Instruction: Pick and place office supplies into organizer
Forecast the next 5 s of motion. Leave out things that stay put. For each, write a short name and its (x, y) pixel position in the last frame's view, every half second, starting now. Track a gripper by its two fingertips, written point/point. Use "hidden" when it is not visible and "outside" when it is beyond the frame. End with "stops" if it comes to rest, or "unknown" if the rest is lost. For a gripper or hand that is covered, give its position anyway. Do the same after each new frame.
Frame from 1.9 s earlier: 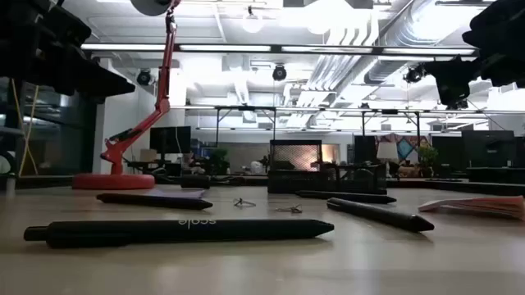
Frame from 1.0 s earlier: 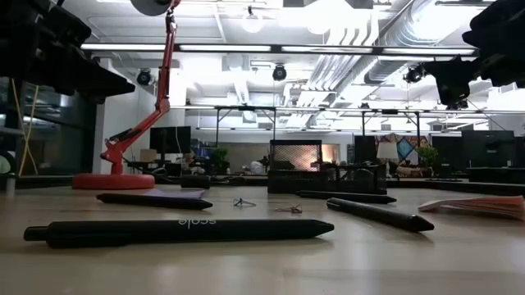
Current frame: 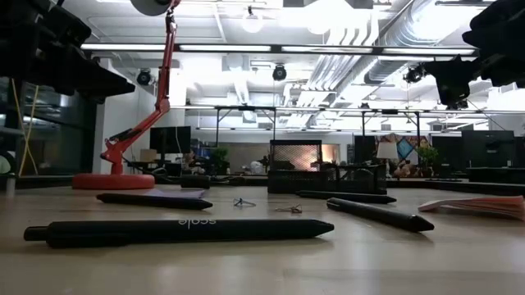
robot's left gripper: (135, 81)/(128, 77) (135, 82)/(128, 77) (135, 82)/(128, 77) (135, 82)/(128, 77) (135, 82)/(128, 77) (125, 75)/(112, 68) (133, 46)/(122, 35) (134, 45)/(123, 31) (134, 46)/(124, 33) stops
robot's right gripper: (461, 42)/(425, 69) (461, 42)/(425, 69) (461, 42)/(425, 69) (445, 57)/(416, 69) (447, 30)/(418, 61) (418, 43)/(405, 70) (398, 29)/(385, 58) (340, 54)/(340, 87) (349, 104)/(358, 118) (362, 164)/(371, 166) (361, 182)/(372, 183)

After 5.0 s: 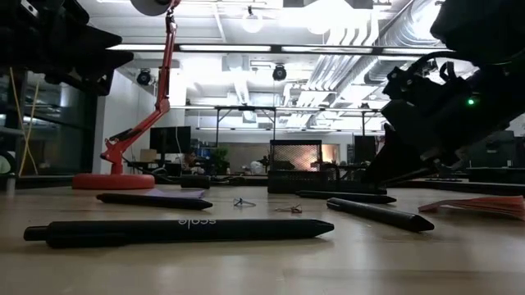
black pen: (345, 197) (345, 197) (345, 197) (343, 197) (331, 184) (303, 152) (279, 118) (267, 87) (256, 82) (238, 71) (232, 66)
robot's left gripper: (134, 49)/(123, 35) (134, 49)/(123, 35) (133, 47)/(122, 33) (132, 50)/(121, 35) (124, 39)/(109, 22) (135, 58)/(124, 42) (160, 58)/(149, 40) (187, 70)/(174, 41) (210, 68)/(200, 42) (220, 55)/(209, 28) (219, 53)/(211, 32)
robot's right gripper: (361, 182)/(372, 183) (364, 202)/(374, 200) (364, 204)/(371, 203) (367, 203)/(367, 203) (353, 196)/(354, 196) (326, 165)/(327, 166) (304, 125)/(305, 127) (291, 87)/(292, 89) (275, 88)/(276, 90) (256, 76)/(257, 78) (256, 75)/(257, 77)

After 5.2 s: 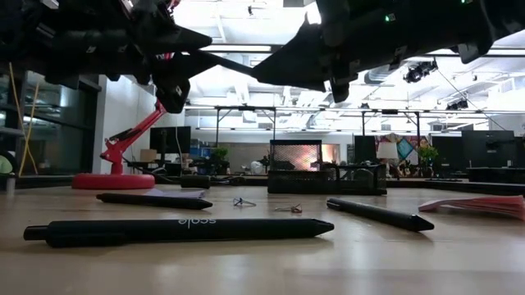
black pen: (232, 66) (233, 65) (234, 72) (242, 78) (263, 76) (273, 85) (281, 96) (288, 107) (292, 129) (292, 152) (293, 162)
robot's left gripper: (217, 50)/(212, 35) (215, 44)/(214, 42) (214, 51)/(214, 50) (216, 48)/(216, 47) (229, 47)/(229, 46) (271, 42)/(271, 41) (265, 71)/(266, 71) (282, 85)/(283, 84) (290, 96)/(291, 96) (284, 101)/(292, 98) (298, 71)/(305, 62)
robot's right gripper: (255, 74)/(257, 76) (255, 74)/(257, 76) (259, 89)/(260, 91) (286, 141)/(292, 145) (315, 178)/(323, 179) (329, 183)/(334, 183) (337, 176)/(341, 175) (338, 176)/(343, 176) (340, 176)/(345, 176) (338, 173)/(343, 173) (346, 162)/(352, 164)

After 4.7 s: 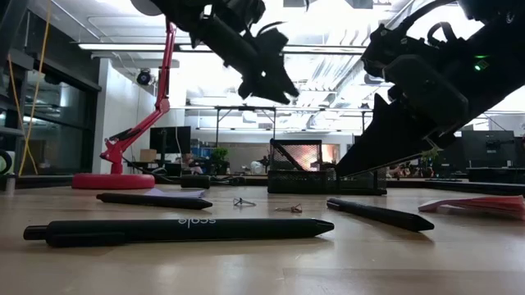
black pen: (380, 215) (380, 215) (380, 215) (380, 215) (380, 215) (380, 215) (380, 215) (377, 214) (371, 213) (367, 212) (361, 198)
red binder clip: (290, 209) (290, 209) (290, 209) (290, 209) (290, 209) (290, 209) (290, 209) (290, 209) (287, 209) (279, 210) (277, 210)
robot's left gripper: (290, 96)/(297, 90) (301, 26)/(304, 11) outside outside outside stops
robot's right gripper: (337, 170)/(343, 172) (357, 156)/(363, 160) (362, 142)/(368, 152) (348, 130)/(355, 141) (354, 163)/(365, 158) (361, 165)/(383, 158) (351, 170)/(372, 165) (359, 214)/(381, 203) (365, 217)/(382, 208) (375, 213)/(377, 212) (366, 195)/(368, 194)

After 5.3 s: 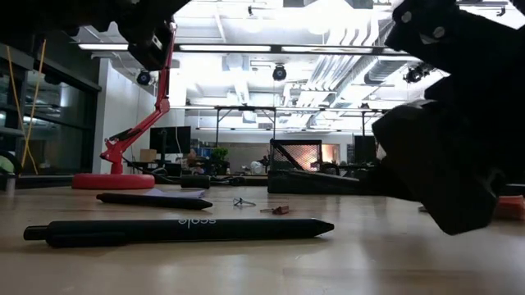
black pen: (355, 184) (334, 107) (307, 37) (282, 25) (279, 24) (277, 22) (276, 22) (276, 24) (276, 27) (272, 34) (272, 46)
robot's left gripper: outside outside (204, 11)/outside (204, 22)/outside (228, 16)/outside (229, 15)/outside outside outside outside (230, 3)/(230, 3) (230, 11)/(230, 11)
robot's right gripper: (363, 180)/(365, 179) (343, 93)/(345, 93) (315, 25)/(317, 26) (289, 20)/(292, 20) (285, 23)/(288, 23) (284, 20)/(286, 20) (282, 22)/(286, 22) (282, 22)/(286, 22) (280, 28)/(291, 28) (282, 44)/(300, 42) (302, 75)/(326, 64)

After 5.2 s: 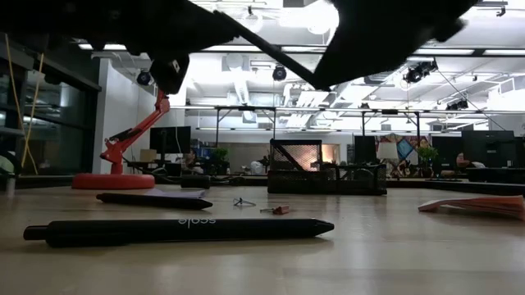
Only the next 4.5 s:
black pen: (272, 51) (286, 77) (292, 92) (289, 99) (285, 107) (287, 126) (290, 149) (292, 162) stops
robot's left gripper: (234, 23)/(234, 23) (261, 54)/(261, 54) (277, 68)/(277, 68) (270, 77)/(270, 77) (275, 94)/(275, 94) (282, 112)/(282, 112) (280, 114)/(286, 109) (292, 55)/(295, 42) outside (176, 8)/outside
robot's right gripper: (317, 79)/(340, 66) (372, 91)/(387, 76) (378, 86)/(392, 72) (379, 88)/(394, 75) (375, 88)/(390, 75) (371, 85)/(388, 72) (369, 82)/(386, 70) (375, 26)/(394, 28) (411, 30)/(421, 42) (309, 69)/(334, 67)

